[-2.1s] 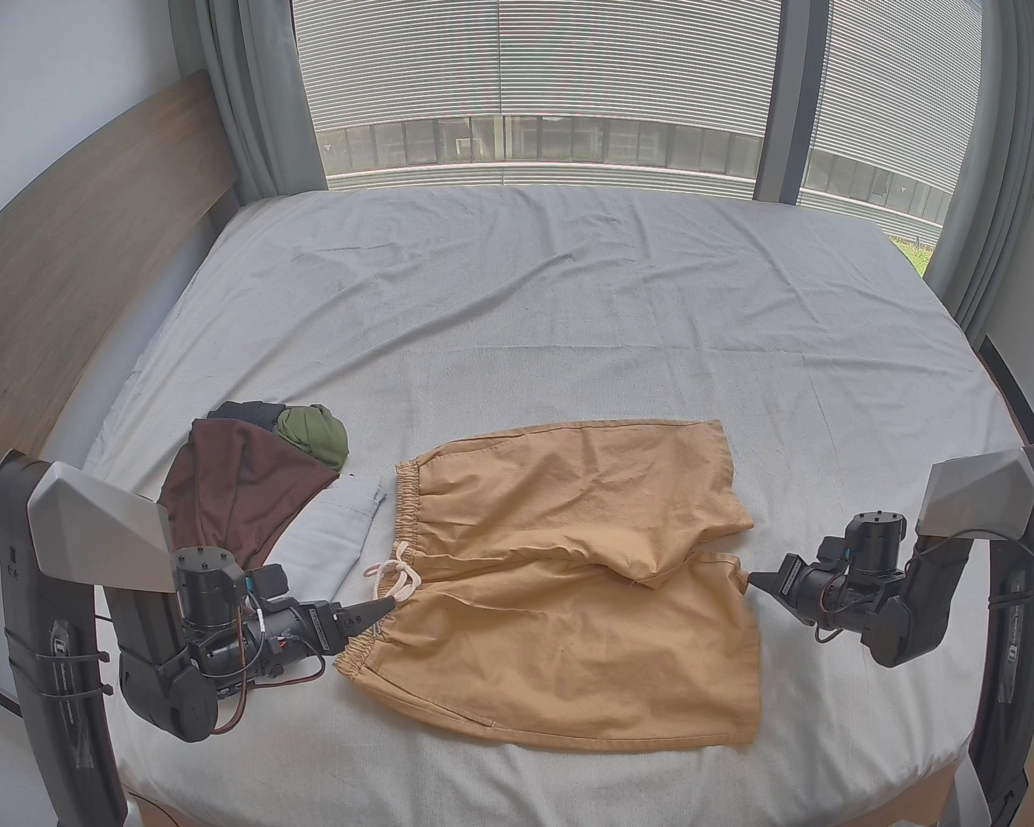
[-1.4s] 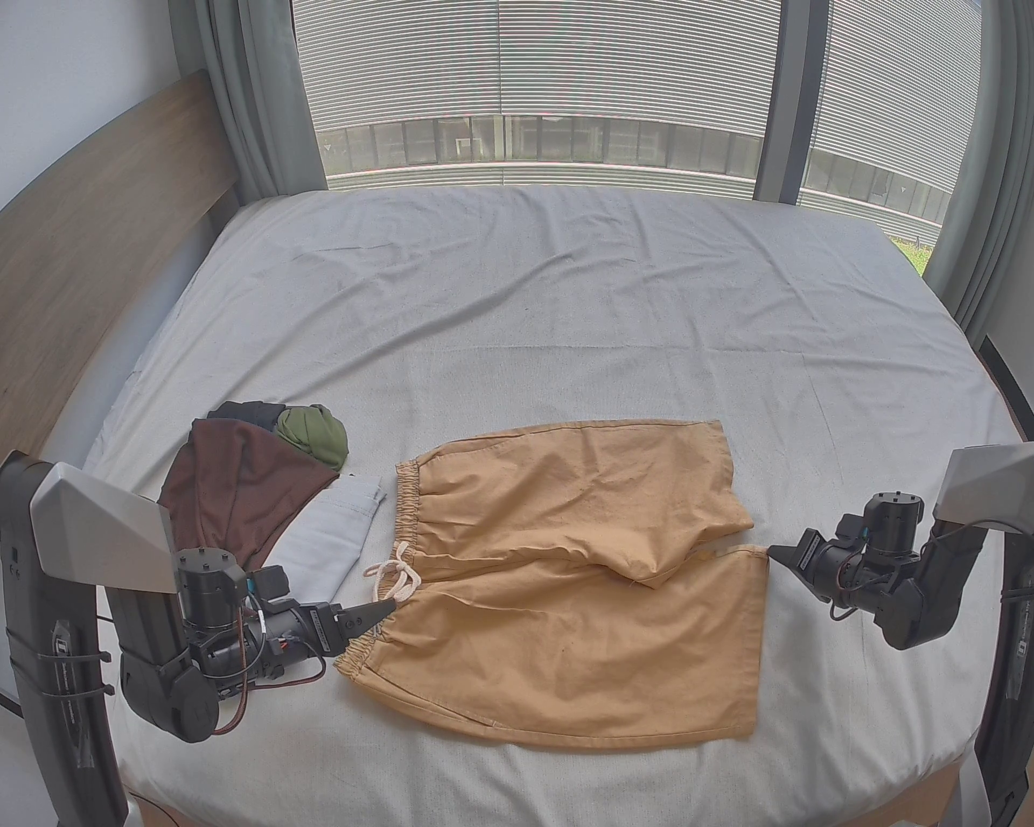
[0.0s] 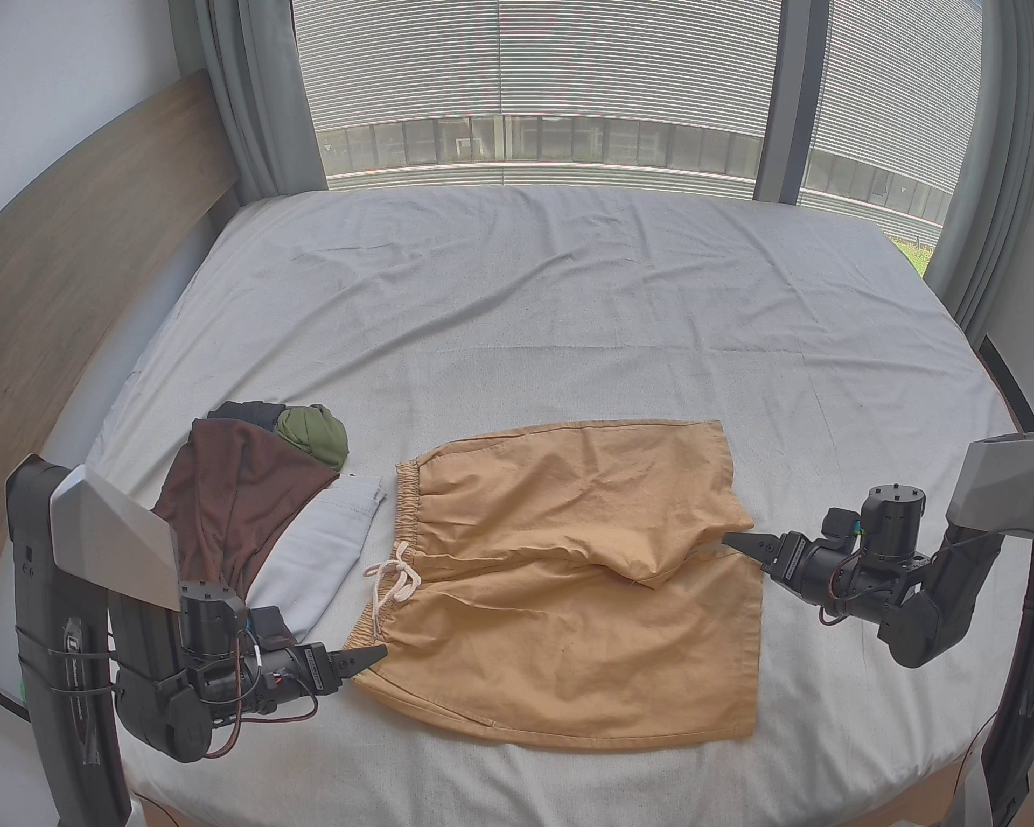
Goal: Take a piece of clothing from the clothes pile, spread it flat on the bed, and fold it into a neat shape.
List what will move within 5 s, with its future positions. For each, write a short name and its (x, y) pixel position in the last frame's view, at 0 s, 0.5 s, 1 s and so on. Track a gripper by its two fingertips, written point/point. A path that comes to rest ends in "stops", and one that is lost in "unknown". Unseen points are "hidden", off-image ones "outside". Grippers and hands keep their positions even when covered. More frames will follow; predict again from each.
robot's left gripper: (332, 653)/(384, 649) (338, 663)/(382, 659) (358, 662)/(362, 662) (360, 662)/(364, 662) (360, 664)/(364, 664) (362, 665)/(367, 665) (363, 665)/(367, 664) (362, 664)/(367, 664) (361, 671)/(365, 670) (356, 680)/(359, 680) (359, 634)/(363, 634)
robot's right gripper: (727, 534)/(765, 560) (726, 536)/(765, 562) (728, 572)/(772, 585) (722, 689)/(774, 682) (714, 719)/(768, 711) (705, 724)/(764, 716) (725, 718)/(742, 717) (737, 713)/(740, 713) (758, 725)/(761, 725) (764, 687)/(767, 687) (772, 635)/(775, 636)

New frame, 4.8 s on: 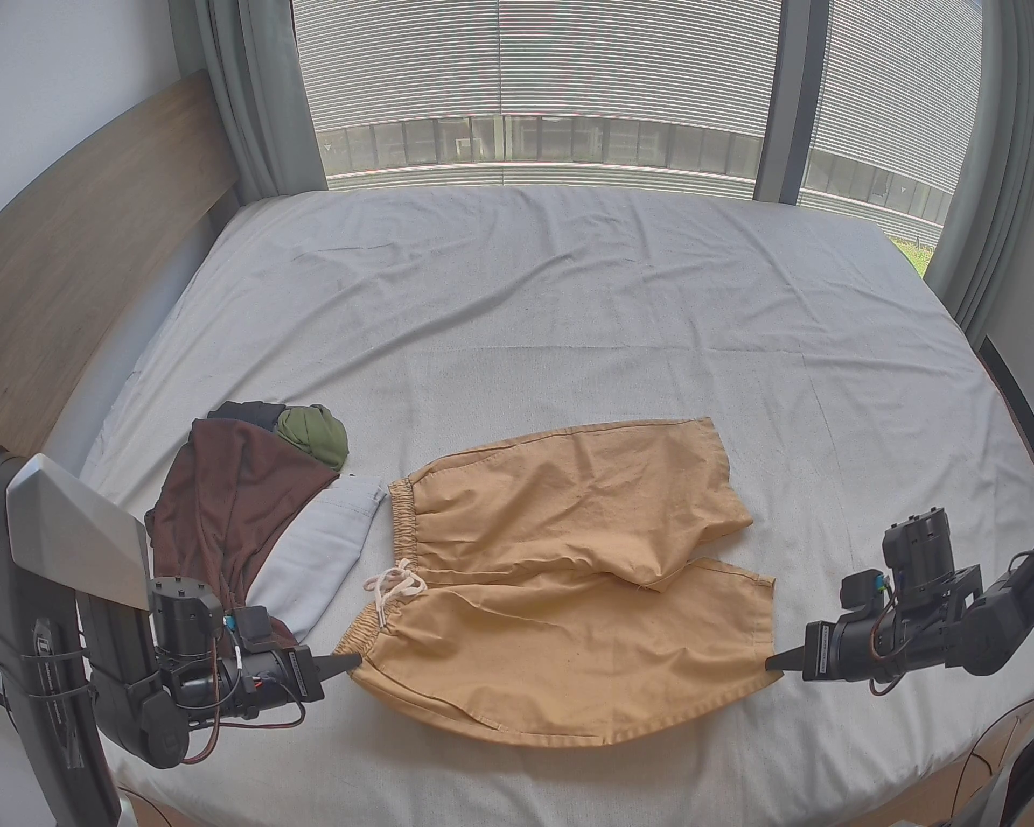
tan drawstring shorts: (570, 585) (569, 560) (565, 543) (588, 572) (588, 573) (588, 573) (588, 573) (588, 573) (588, 571) (581, 561) (573, 545)
robot's left gripper: (355, 659)/(358, 659) (363, 588)/(366, 587) (364, 554)/(367, 552) (375, 545)/(379, 543) stops
robot's right gripper: (768, 660)/(770, 660) (782, 591)/(785, 592) (792, 518)/(794, 519) (782, 526)/(784, 527) (739, 655)/(791, 662) (697, 724)/(762, 723) (676, 743)/(746, 741) (669, 746)/(739, 747) (702, 743)/(706, 743) (708, 692)/(711, 693) (738, 588)/(741, 590)

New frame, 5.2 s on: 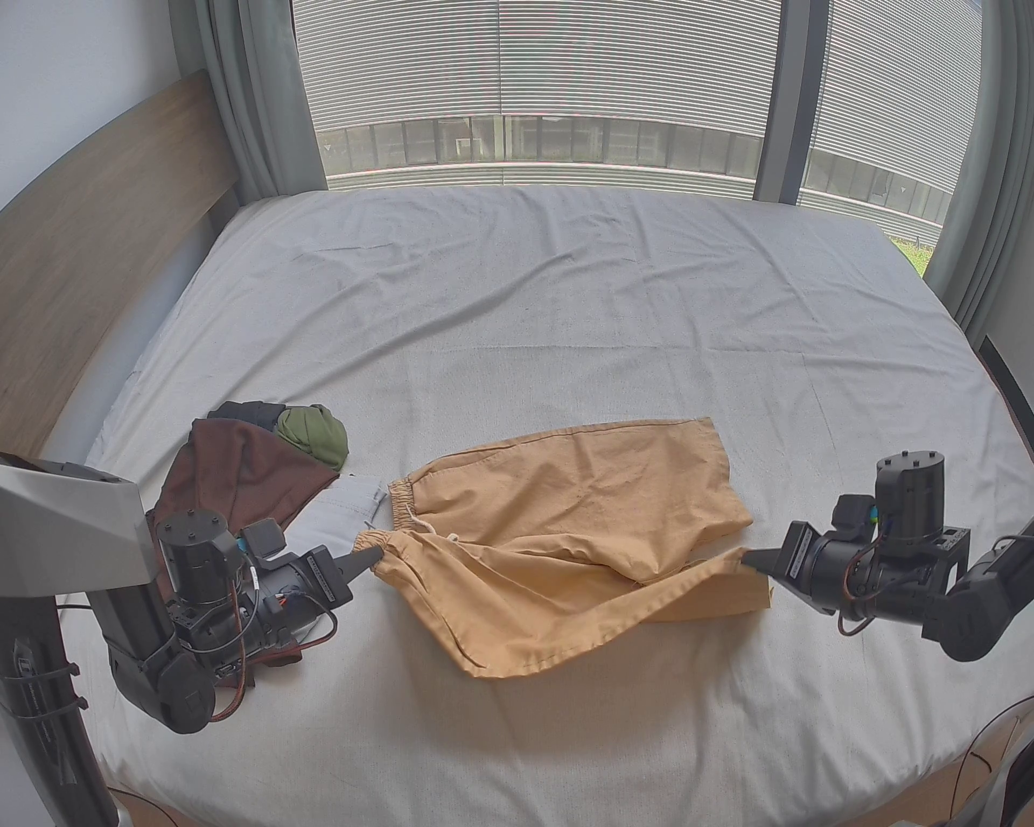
tan drawstring shorts: (570, 538) (575, 523) (583, 505) (591, 495) (595, 490) (596, 489) (594, 490) (593, 488) (590, 488) (581, 488) (562, 486)
robot's left gripper: (375, 551)/(379, 550) (374, 544)/(378, 542) (369, 528)/(372, 526) (362, 512)/(366, 510) (365, 515)/(368, 513) (365, 516)/(369, 514) (373, 496)/(377, 493) (375, 475)/(379, 473) (374, 474)/(377, 472) (372, 475)/(381, 468) (349, 469)/(391, 438)
robot's right gripper: (746, 554)/(749, 556) (761, 470)/(764, 472) (768, 419)/(770, 422) (766, 391)/(768, 393) (772, 374)/(774, 377) (774, 367)/(776, 369) (759, 375)/(761, 378) (752, 369)/(754, 372) (743, 368)/(745, 370) (731, 356)/(744, 372) (718, 348)/(754, 389)

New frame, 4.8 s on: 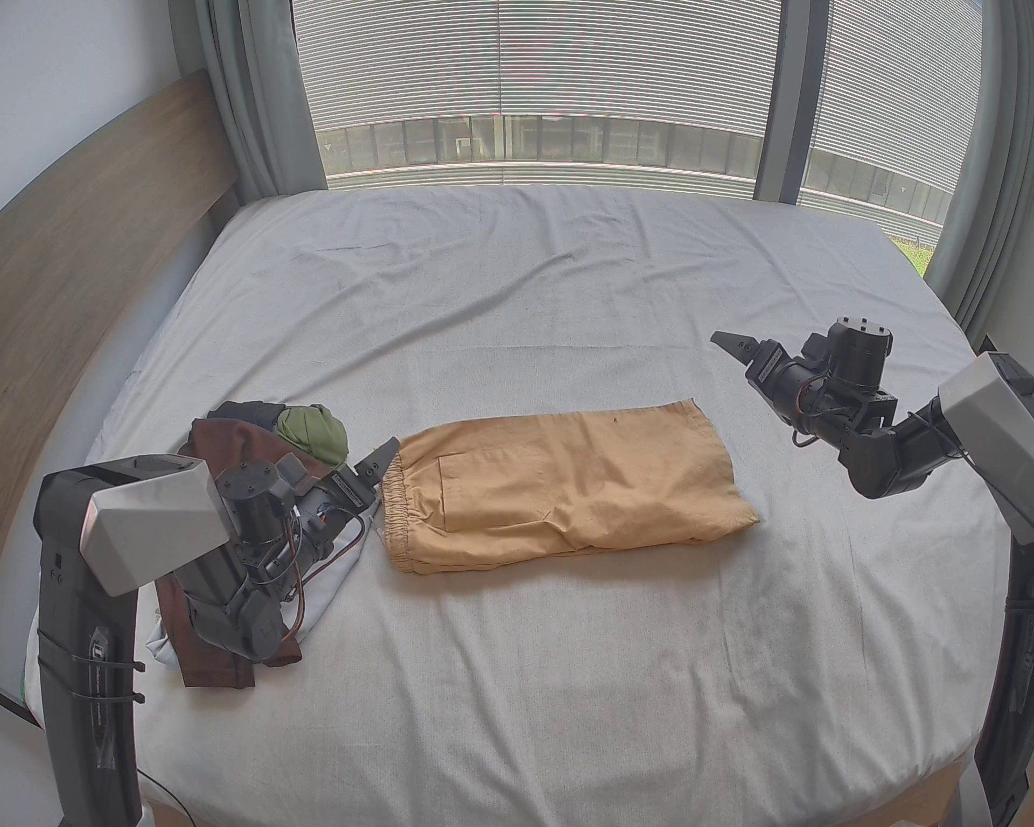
tan drawstring shorts: (562, 486) (562, 486) (562, 486) (562, 486) (562, 486) (562, 486) (564, 489) (576, 512) (596, 543) (609, 559) (611, 562)
robot's left gripper: (352, 472)/(395, 442) (348, 478)/(392, 448) (353, 483)/(399, 454) (359, 489)/(407, 461) (357, 493)/(404, 465) stops
robot's right gripper: (717, 334)/(753, 375) (723, 395)/(762, 436) (729, 474)/(772, 515) (713, 494)/(753, 537) (687, 494)/(727, 536) (682, 475)/(719, 516) (703, 514)/(705, 516) (715, 547)/(718, 549) (737, 604)/(740, 605) (747, 624)/(750, 625) (709, 677)/(768, 680)

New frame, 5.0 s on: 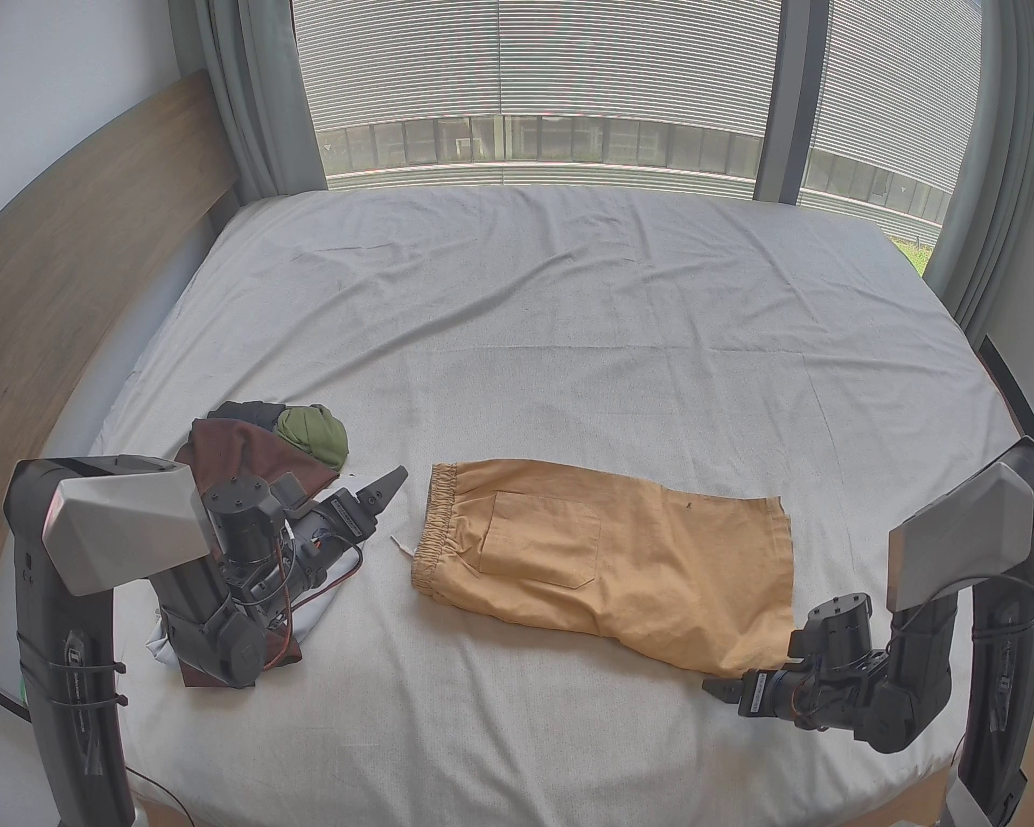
tan drawstring shorts: (611, 562) (611, 562) (611, 562) (611, 562) (611, 562) (611, 562) (581, 574) (543, 584) (523, 589) (533, 589) (559, 587)
robot's left gripper: (355, 499)/(402, 471) (368, 520)/(415, 495) (384, 565)/(432, 542) (412, 583)/(459, 562) (438, 560)/(484, 536) (448, 546)/(466, 534) (423, 560)/(430, 555) (352, 572)/(359, 567) (331, 576)/(339, 571) (369, 553)/(376, 548) (446, 524)/(455, 520)
robot's right gripper: (709, 677)/(768, 680) (636, 699)/(698, 689) (625, 592)/(679, 591) (635, 570)/(688, 571) (640, 565)/(692, 567) (640, 566)/(693, 568) (637, 572)/(690, 574) (633, 580)/(686, 581) (632, 582)/(685, 583) (643, 561)/(695, 565) (670, 522)/(718, 534)

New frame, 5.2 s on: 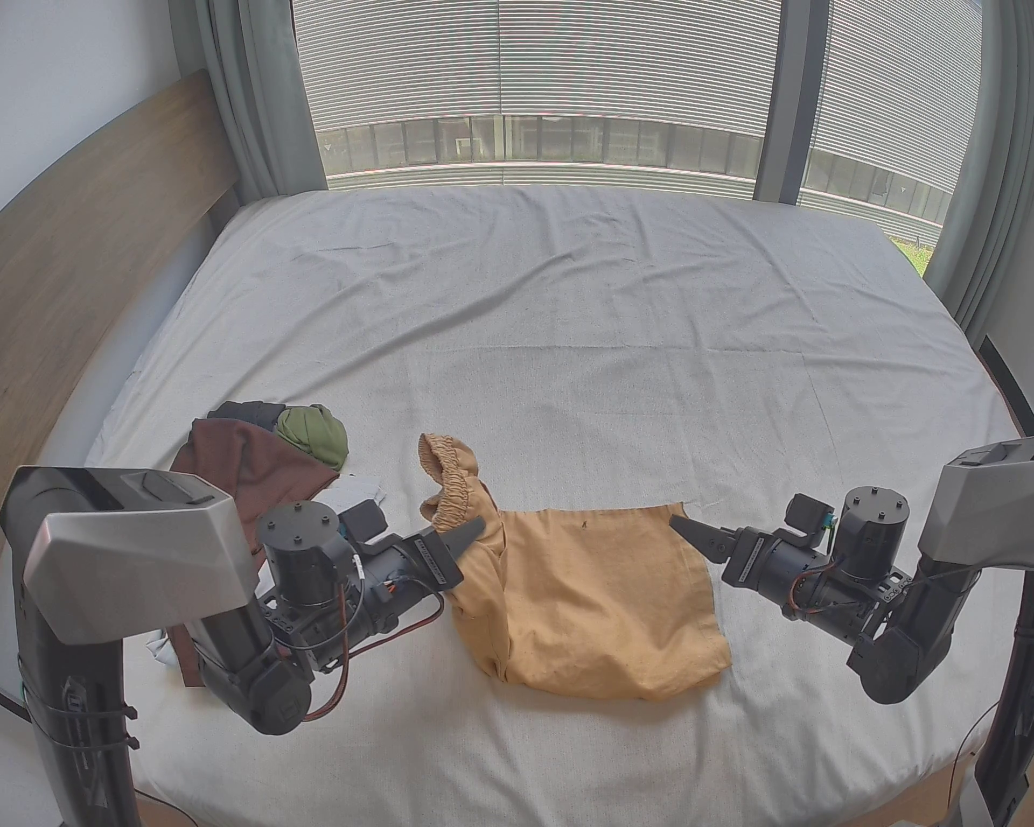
tan drawstring shorts: (570, 586) (585, 581) (597, 581) (608, 584) (612, 590) (617, 600) stops
robot's left gripper: (470, 524)/(479, 521) (514, 526)/(523, 523) (546, 523)/(556, 521) (594, 526)/(605, 525) (609, 546)/(619, 545) (590, 551)/(652, 543) (520, 559)/(584, 553) (378, 568)/(443, 575) (331, 571)/(392, 588) stops
robot's right gripper: (676, 514)/(723, 526) (696, 488)/(742, 505) (729, 452)/(771, 474) (734, 447)/(776, 470) (735, 447)/(777, 469) (735, 448)/(776, 471) (717, 483)/(762, 503) (700, 577)/(753, 580) (698, 607)/(751, 609) (689, 628)/(741, 630) (659, 635)/(709, 647)

